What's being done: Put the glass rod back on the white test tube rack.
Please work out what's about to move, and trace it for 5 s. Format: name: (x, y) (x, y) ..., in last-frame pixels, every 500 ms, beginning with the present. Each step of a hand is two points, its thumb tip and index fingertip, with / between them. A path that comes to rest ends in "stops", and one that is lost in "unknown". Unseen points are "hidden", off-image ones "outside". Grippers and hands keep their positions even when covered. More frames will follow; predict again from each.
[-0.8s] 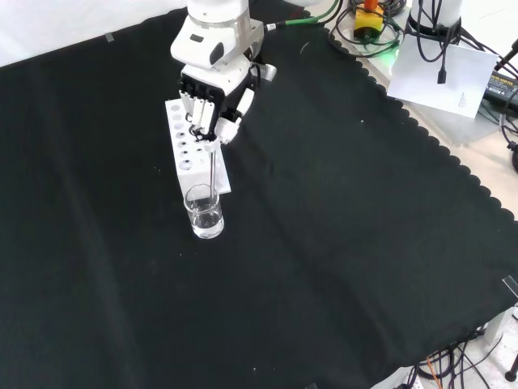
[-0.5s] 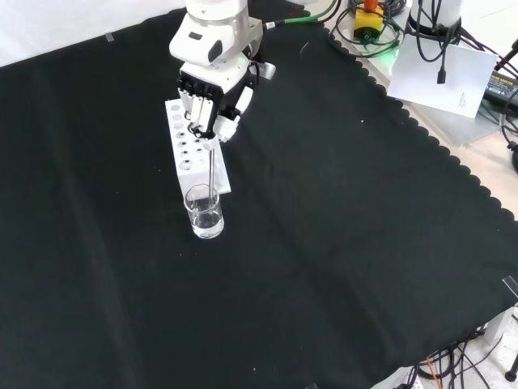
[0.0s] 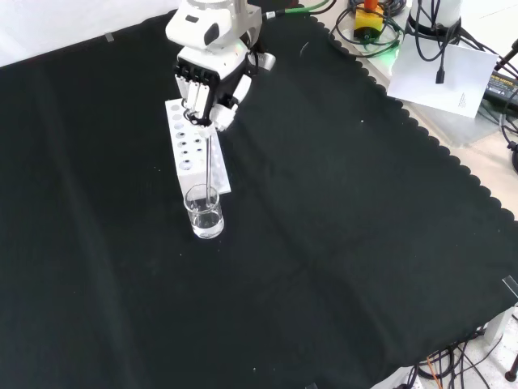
glass rod: (209, 160) (202, 141) (194, 115) (184, 91) (181, 87) (183, 95) (185, 102) (183, 106) (181, 111) (182, 119) (183, 125)
white five-fingered robot hand: (216, 124)/(206, 133) (210, 99)/(199, 107) (201, 71)/(190, 77) (191, 49)/(179, 54) (188, 47)/(175, 52) (190, 56)/(177, 61) (191, 64)/(179, 70) (188, 70)/(175, 75) (185, 75)/(173, 81) (185, 83)/(173, 89) (186, 93)/(174, 99)

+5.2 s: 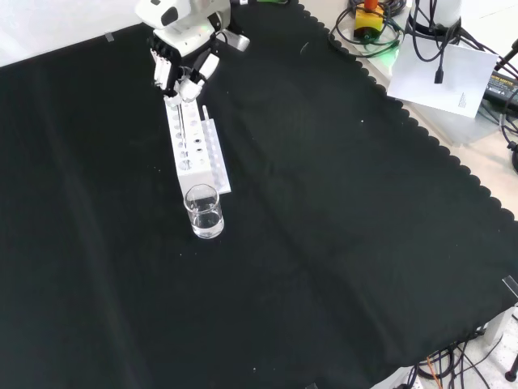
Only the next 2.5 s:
white five-fingered robot hand: (185, 96)/(173, 101) (183, 101)/(172, 107) (185, 107)/(172, 113) (187, 107)/(174, 111) (188, 103)/(168, 110) (188, 97)/(164, 103)

